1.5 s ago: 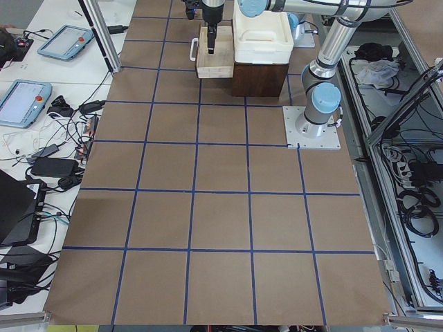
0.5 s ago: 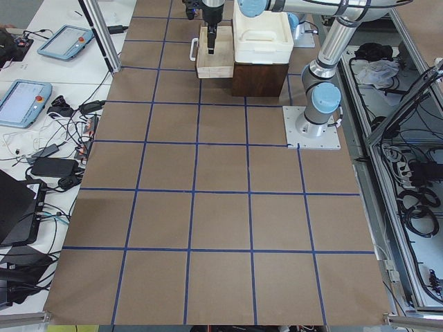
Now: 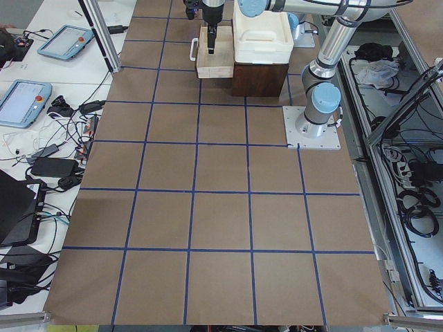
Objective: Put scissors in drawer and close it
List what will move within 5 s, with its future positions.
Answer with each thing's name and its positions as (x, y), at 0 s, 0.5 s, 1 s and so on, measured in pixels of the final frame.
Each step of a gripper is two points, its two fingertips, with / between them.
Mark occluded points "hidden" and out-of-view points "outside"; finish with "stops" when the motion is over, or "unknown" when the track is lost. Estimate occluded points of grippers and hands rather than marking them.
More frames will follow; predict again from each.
orange-handled scissors: hidden hidden hidden hidden hidden hidden hidden hidden hidden (209, 28) (212, 36)
right gripper: outside outside outside outside outside outside outside outside outside (207, 26)/(210, 26) (209, 35)/(213, 35)

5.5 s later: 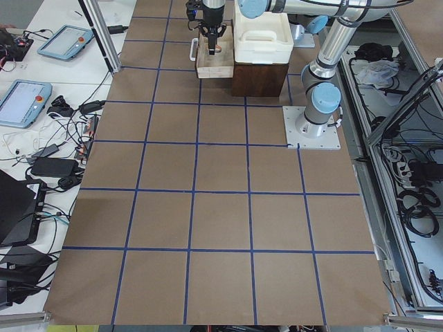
orange-handled scissors: (215, 45) (215, 48) (215, 51) (215, 53) stops
left gripper: (212, 55)/(212, 52) (212, 55)/(212, 52) (209, 55)/(209, 52) (207, 55)/(207, 51) (204, 55)/(204, 51) (192, 52)/(192, 49) (177, 51)/(177, 48) (167, 53)/(168, 49) (169, 58)/(169, 55) (174, 62)/(175, 59) (180, 66)/(180, 63)
right gripper: (212, 44)/(215, 44) (212, 47)/(216, 47) (211, 39)/(216, 39) (209, 30)/(217, 30) (206, 21)/(217, 21) outside outside outside outside outside outside

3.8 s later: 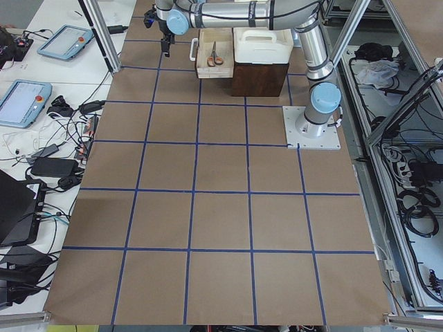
wooden drawer with white handle: (214, 52) (214, 52) (214, 52) (214, 52) (214, 52) (217, 52) (221, 52) (226, 52) (230, 52) (235, 52) (239, 52)
left gripper: (167, 57)/(167, 53) (173, 61)/(173, 57) (178, 65)/(179, 62) (184, 69)/(184, 66) (187, 69)/(187, 65) (190, 68)/(190, 65) (194, 67)/(194, 64) (198, 67)/(198, 64) (203, 67)/(202, 64) (207, 67)/(207, 64) (212, 67)/(212, 63)

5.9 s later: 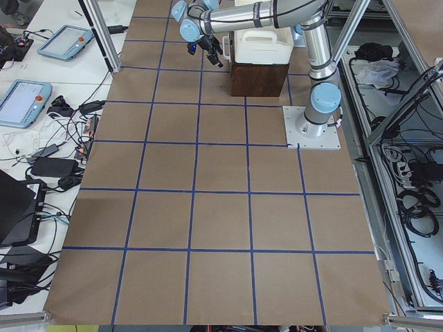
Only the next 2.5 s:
left gripper: (221, 66)/(221, 63) (218, 64)/(217, 61) (215, 62)/(214, 60) (210, 60)/(209, 57) (204, 57)/(203, 54) (198, 53)/(197, 51)

